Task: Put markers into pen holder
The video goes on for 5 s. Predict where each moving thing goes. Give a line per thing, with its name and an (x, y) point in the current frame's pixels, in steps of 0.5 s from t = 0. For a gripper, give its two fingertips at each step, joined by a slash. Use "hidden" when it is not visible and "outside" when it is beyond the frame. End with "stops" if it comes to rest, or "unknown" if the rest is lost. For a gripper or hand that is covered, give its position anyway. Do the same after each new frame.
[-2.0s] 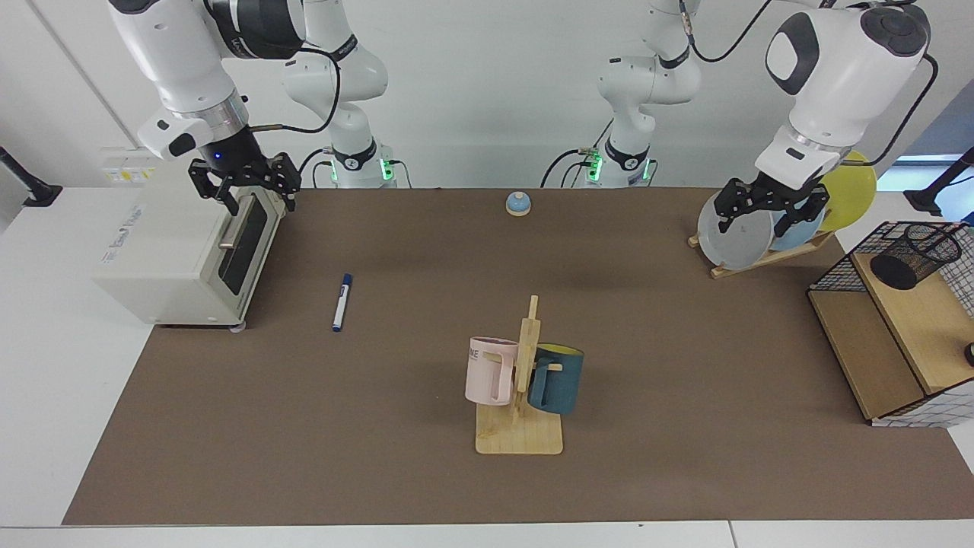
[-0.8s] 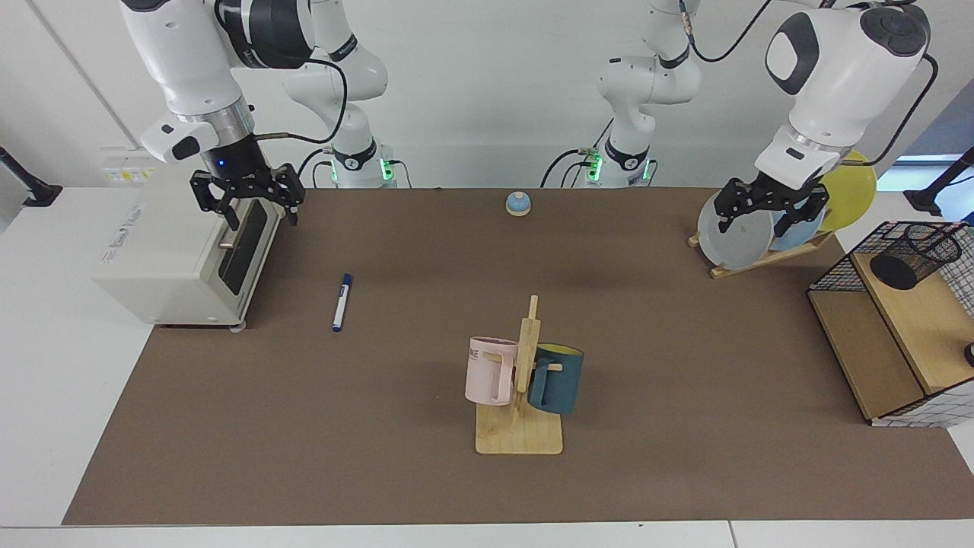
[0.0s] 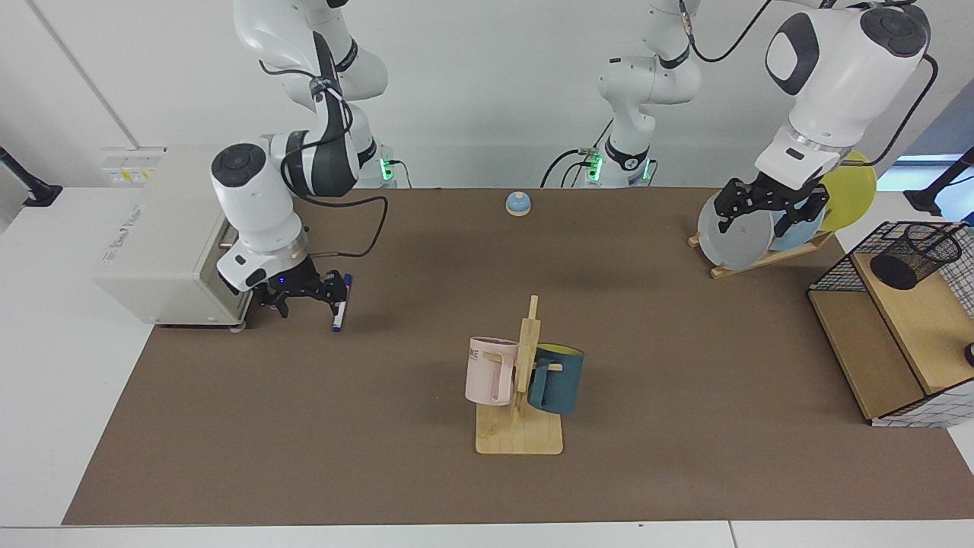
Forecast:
white marker with blue cap: (342, 303) (342, 303) (342, 303) (342, 303) (343, 303) (349, 301) (424, 265) (477, 216) (524, 183) (562, 184) (574, 188)
robot's left gripper: (723, 231)/(776, 234) (723, 231)/(776, 234) (723, 231)/(776, 234) (723, 231)/(776, 234) (723, 231)/(775, 234) (718, 227)/(770, 231) (714, 216)/(764, 237) (714, 211)/(748, 247) (683, 197)/(709, 234) (651, 181)/(670, 214) (624, 175)/(636, 210)
robot's right gripper: (289, 315)/(336, 313) (311, 323)/(351, 326) (313, 317)/(353, 321) (315, 311)/(351, 316) (334, 313)/(346, 315) (342, 310)/(348, 313) (402, 282)/(406, 286) (464, 222)/(466, 228) (514, 190)/(514, 196) (553, 192)/(554, 198) (558, 194)/(558, 201)

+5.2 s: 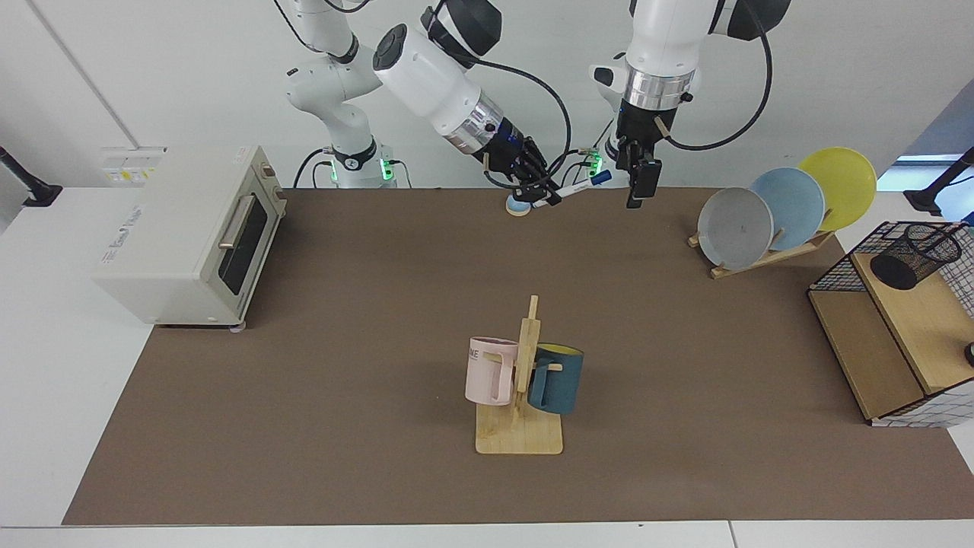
white marker with blue cap: (574, 189) (574, 189) (574, 189) (598, 198) (657, 214) (784, 231) (880, 235) (956, 224) (963, 229) (936, 241) (914, 250)
robot's left gripper: (621, 170)/(632, 206) (599, 162)/(608, 196) (590, 183)/(592, 190) (592, 184)/(594, 191) (680, 206)/(685, 213) (803, 213)/(811, 220) (921, 216)/(930, 222) outside outside (972, 216)/outside (965, 198)/outside
robot's right gripper: (557, 195)/(557, 202) (557, 195)/(557, 202) (559, 193)/(559, 200) (555, 188)/(556, 207) (492, 181)/(507, 210) (384, 199)/(416, 218) (299, 224)/(344, 228) (266, 232)/(318, 235) (260, 217)/(315, 220) (236, 194)/(291, 199) (235, 194)/(290, 199)

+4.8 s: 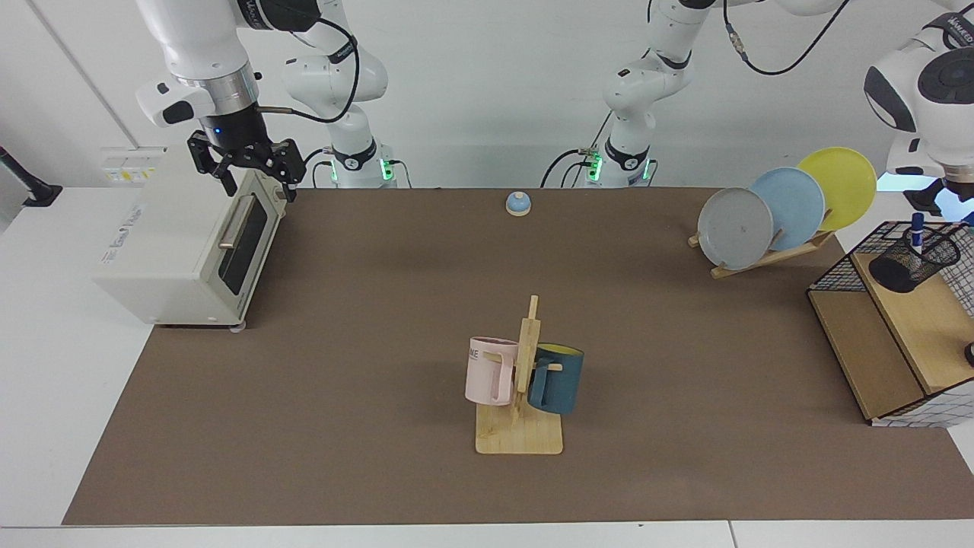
robot's left gripper: outside (914, 220)/(961, 255) (788, 240)/(836, 270) (676, 252)/(728, 264) (723, 255)/(773, 260) (715, 230)/(768, 231) (736, 227)/(789, 228) (742, 234)/(795, 236) (736, 232)/(789, 235) (730, 219)/(783, 222) (730, 216)/(782, 219)

